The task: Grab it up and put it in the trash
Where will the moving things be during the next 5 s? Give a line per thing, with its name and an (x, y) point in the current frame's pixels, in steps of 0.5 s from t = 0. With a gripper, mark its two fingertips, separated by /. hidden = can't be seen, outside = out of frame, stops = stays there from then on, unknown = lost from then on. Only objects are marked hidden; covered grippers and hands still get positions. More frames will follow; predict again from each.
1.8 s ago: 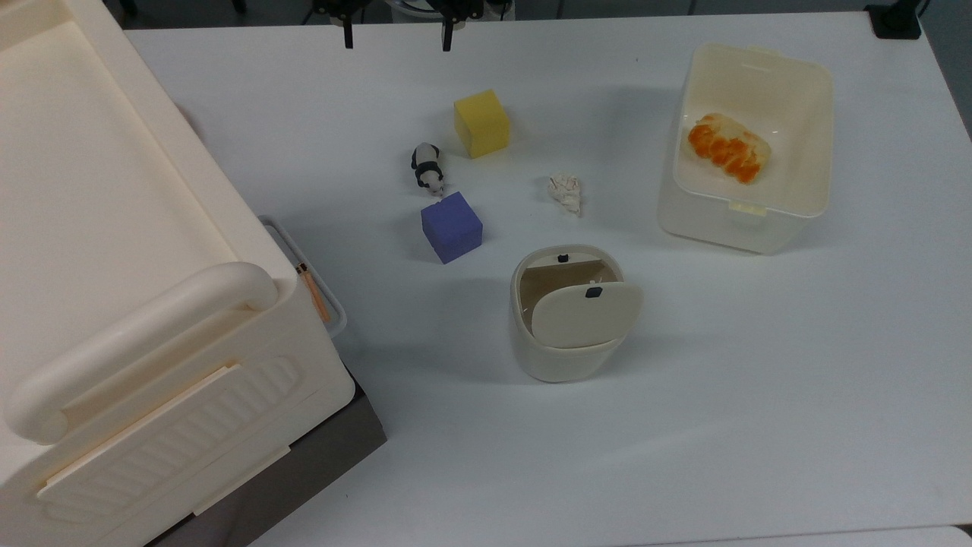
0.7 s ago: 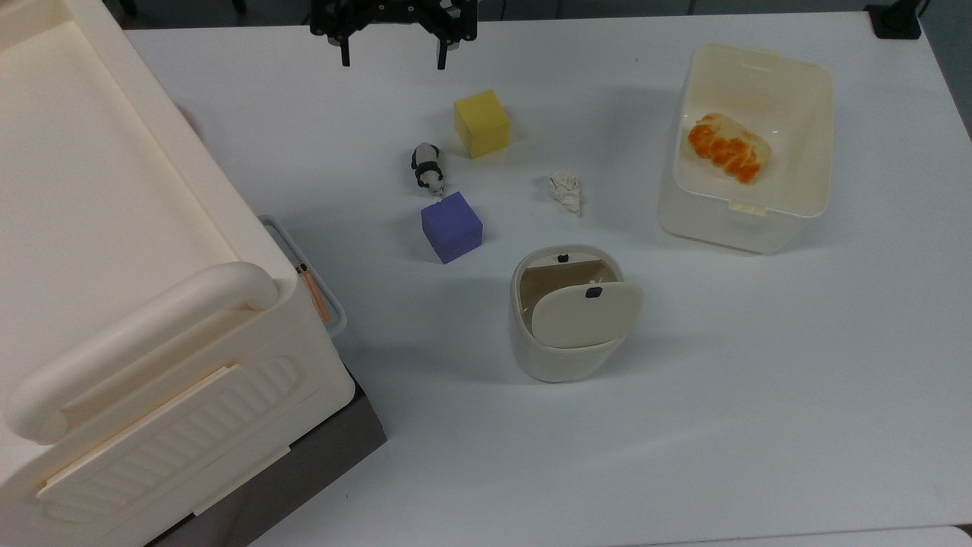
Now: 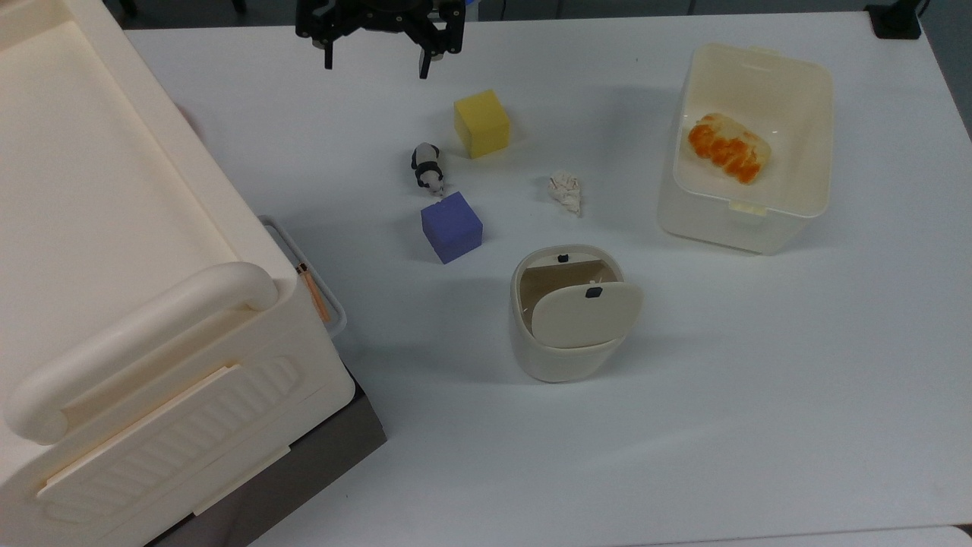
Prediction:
gripper: (334, 62)/(419, 70) (344, 66)/(429, 74) (357, 66)/(442, 73) (357, 63)/(442, 71) (452, 65)/(530, 61) (529, 157)/(588, 132) (536, 161)/(585, 129) (534, 150)/(577, 117) (516, 169)/(553, 132) (534, 196)/(569, 159) (553, 196)/(583, 158)

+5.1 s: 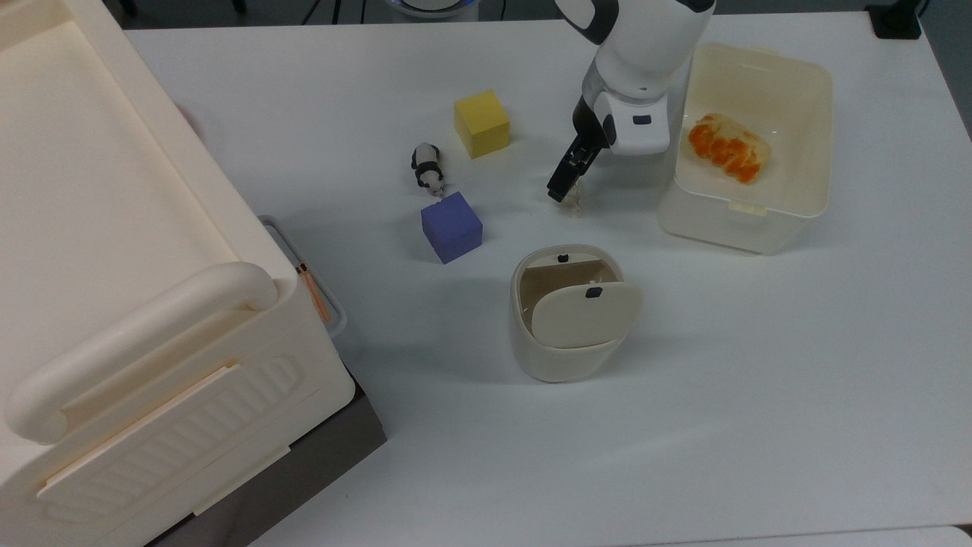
crumpled white paper: (565, 191) (565, 191) (565, 191) (564, 195) (568, 201) (557, 170) (545, 120) (519, 159) (538, 238) (554, 277) (570, 279)
gripper: (557, 195)/(586, 156) (561, 194)/(589, 157) (549, 201)/(577, 166) (551, 200)/(563, 184) (558, 197)/(562, 191) (551, 178)/(557, 173) (538, 111)/(546, 107) (504, 146)/(515, 144) (527, 227)/(537, 224) (544, 276)/(553, 272) (559, 276)/(567, 272)

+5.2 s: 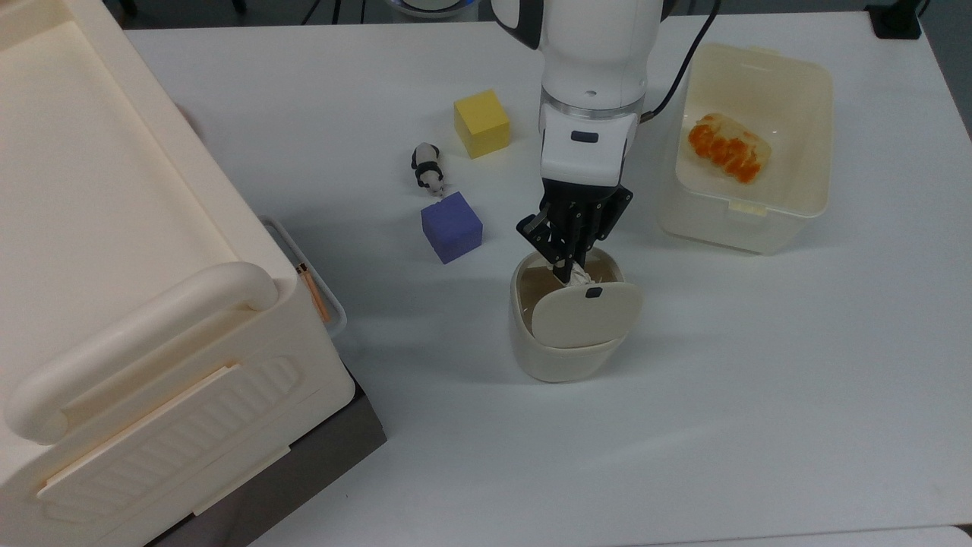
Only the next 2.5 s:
gripper: (564, 276)/(572, 271) (552, 280)/(591, 260) (544, 271)/(605, 241) (500, 142)/(572, 123) (408, 22)/(493, 18) (390, 16)/(475, 17)

